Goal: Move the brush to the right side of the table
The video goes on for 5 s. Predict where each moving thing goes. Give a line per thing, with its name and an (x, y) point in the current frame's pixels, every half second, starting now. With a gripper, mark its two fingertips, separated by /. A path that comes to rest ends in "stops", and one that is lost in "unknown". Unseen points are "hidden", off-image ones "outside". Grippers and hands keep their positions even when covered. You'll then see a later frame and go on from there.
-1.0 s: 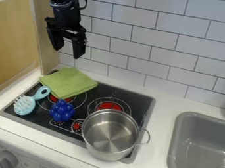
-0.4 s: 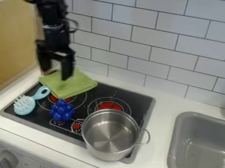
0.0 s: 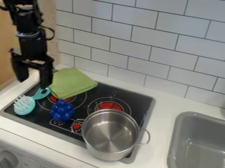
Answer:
light blue brush: (31, 101) (28, 102) (26, 102) (23, 102) (24, 73) (64, 67) (95, 74) (110, 86) (124, 92) (132, 98) (131, 99)
black robot gripper: (23, 81)/(45, 88) (14, 101)/(33, 109) (15, 107)/(31, 114) (12, 106)/(28, 113) (14, 77)/(33, 83) (56, 70)/(73, 77) (84, 77)/(99, 85) (100, 89)/(111, 97) (114, 92)/(124, 102) (122, 99)/(132, 110) (122, 100)/(132, 113)

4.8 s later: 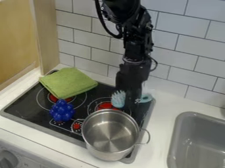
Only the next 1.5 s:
black robot gripper: (122, 100)/(131, 111) (122, 100)/(134, 116) (118, 76)/(129, 89) (114, 54)/(126, 67)

